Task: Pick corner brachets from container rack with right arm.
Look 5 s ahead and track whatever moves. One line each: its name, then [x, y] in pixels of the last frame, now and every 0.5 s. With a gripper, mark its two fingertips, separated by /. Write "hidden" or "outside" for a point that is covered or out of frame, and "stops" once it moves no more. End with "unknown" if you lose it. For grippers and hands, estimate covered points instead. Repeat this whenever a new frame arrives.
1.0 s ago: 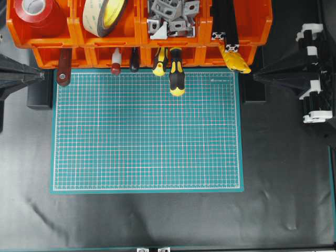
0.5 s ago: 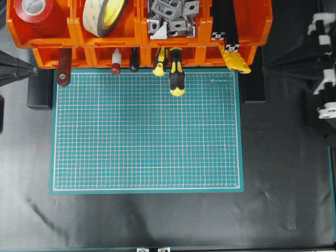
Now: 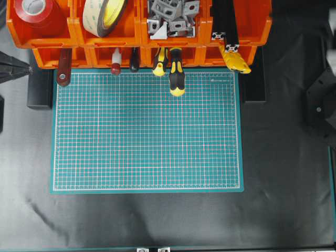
grey metal corner bracket: [169, 6] [169, 6] hidden hidden hidden hidden hidden [196, 4] [219, 96] [201, 135] hidden
robot's left gripper: [24, 59]/[24, 64] [23, 59]/[23, 63] [22, 58]/[22, 63] [22, 58]/[21, 63] [22, 58]/[21, 63] [21, 57]/[20, 62] [16, 55]/[15, 60] [12, 55]/[12, 60] [11, 55]/[10, 60] [10, 59]/[10, 64] [13, 61]/[12, 66]
robot's right gripper: [270, 13]/[271, 5] outside outside outside [160, 3]/outside outside outside outside [210, 114]/[206, 92] [188, 151]/[184, 134] [166, 158]/[162, 143]

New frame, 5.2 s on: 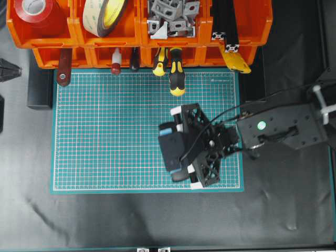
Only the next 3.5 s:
robot's left gripper: [13, 61]/[12, 66] [13, 62]/[12, 67] [13, 62]/[13, 67] [14, 62]/[13, 67] [5, 70]/[4, 75] [1, 69]/[0, 74] [3, 72]/[2, 77] [1, 72]/outside
robot's right gripper: [166, 163]/[162, 149] [163, 168]/[159, 154] [159, 175]/[151, 145] [156, 176]/[147, 143] [197, 176]/[185, 136] [247, 161]/[232, 119] [261, 155]/[247, 115] [269, 152]/[255, 113]

